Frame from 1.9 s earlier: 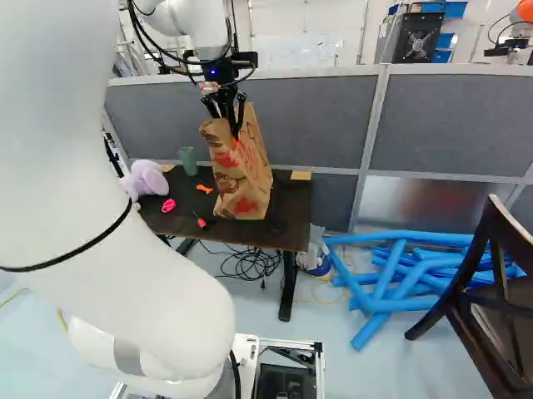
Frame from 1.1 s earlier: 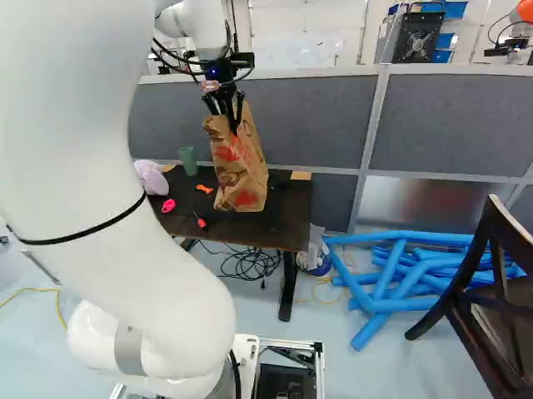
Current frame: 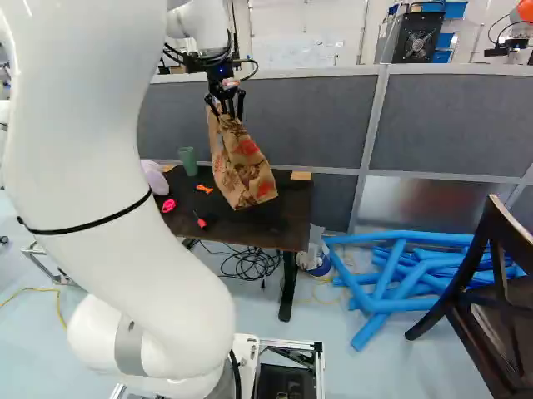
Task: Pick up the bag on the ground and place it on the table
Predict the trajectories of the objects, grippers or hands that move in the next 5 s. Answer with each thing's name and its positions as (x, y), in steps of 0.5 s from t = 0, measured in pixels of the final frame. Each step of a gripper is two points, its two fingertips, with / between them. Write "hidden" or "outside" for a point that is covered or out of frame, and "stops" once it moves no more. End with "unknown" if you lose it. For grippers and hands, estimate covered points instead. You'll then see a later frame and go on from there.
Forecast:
brown paper bag: (241, 162) (237, 159) (234, 160) (238, 168) (242, 175) (246, 181) (246, 182) (247, 183) (247, 186) (247, 187) (247, 190)
black gripper with orange fingertips: (227, 136)/(231, 134) (227, 136)/(231, 135) (233, 145)/(237, 144) (236, 151)/(240, 150) (239, 157)/(243, 156) (242, 164)/(245, 162) (240, 165)/(247, 163) (234, 166)/(255, 162) (229, 166)/(261, 159) (227, 160)/(260, 152) (222, 153)/(258, 145)

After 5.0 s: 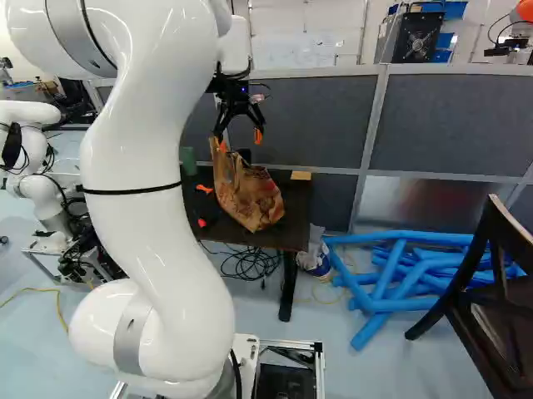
brown paper bag: (247, 190) (247, 190) (247, 190) (246, 187) (248, 179) (249, 171) (252, 163) (254, 155) stops
black gripper with orange fingertips: (222, 153)/(258, 145) (219, 147)/(256, 140) (216, 142)/(254, 136) (216, 140)/(254, 135) (216, 140)/(254, 135) (216, 140)/(254, 135) (216, 140)/(254, 135) (216, 140)/(255, 135) (216, 140)/(255, 135) (216, 143)/(256, 137) (219, 149)/(258, 140)

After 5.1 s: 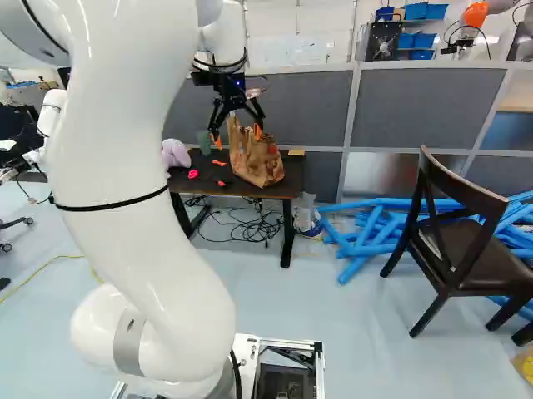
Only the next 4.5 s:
black gripper with orange fingertips: (220, 150)/(258, 140) (224, 158)/(262, 145) (227, 165)/(266, 153) (231, 173)/(269, 162) (233, 181)/(270, 171) (234, 189)/(269, 180) (232, 197)/(267, 188) (228, 202)/(264, 194) (226, 206)/(263, 198) (226, 207)/(262, 200)

